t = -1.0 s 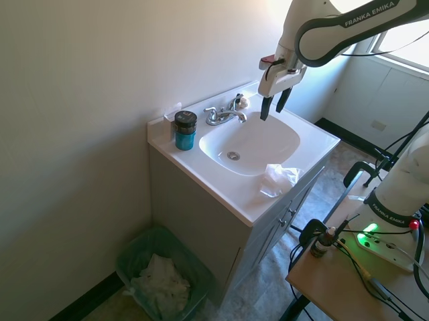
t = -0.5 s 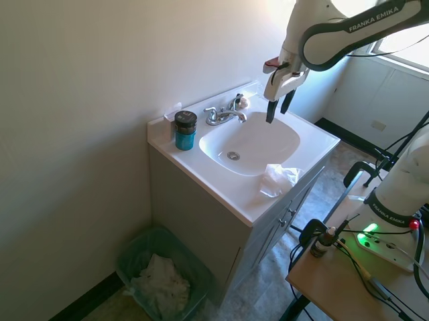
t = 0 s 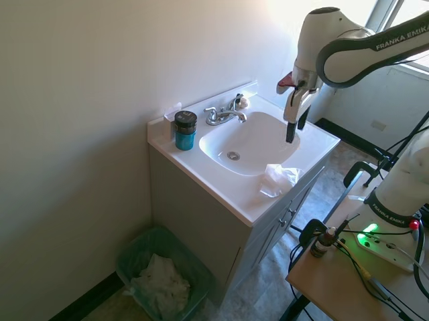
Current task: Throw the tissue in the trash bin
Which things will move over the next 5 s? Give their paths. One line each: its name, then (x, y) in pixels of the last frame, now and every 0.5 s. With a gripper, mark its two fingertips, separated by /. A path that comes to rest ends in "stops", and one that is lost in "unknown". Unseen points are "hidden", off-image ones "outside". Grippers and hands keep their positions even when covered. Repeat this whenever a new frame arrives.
white crumpled tissue: (279, 180) (279, 180) (279, 180) (279, 180) (279, 180) (274, 175) (268, 169) (255, 164) (218, 181) (186, 209) (179, 242)
gripper: (300, 128)/(290, 141) (299, 141)/(291, 156) (296, 160)/(289, 175) (291, 167)/(284, 183) (288, 166)/(281, 179) (287, 170)/(283, 177) (281, 171)/(281, 172) (261, 151)/(261, 151) (222, 163)/(222, 163) (186, 192)/(186, 192) (181, 201)/(181, 201)

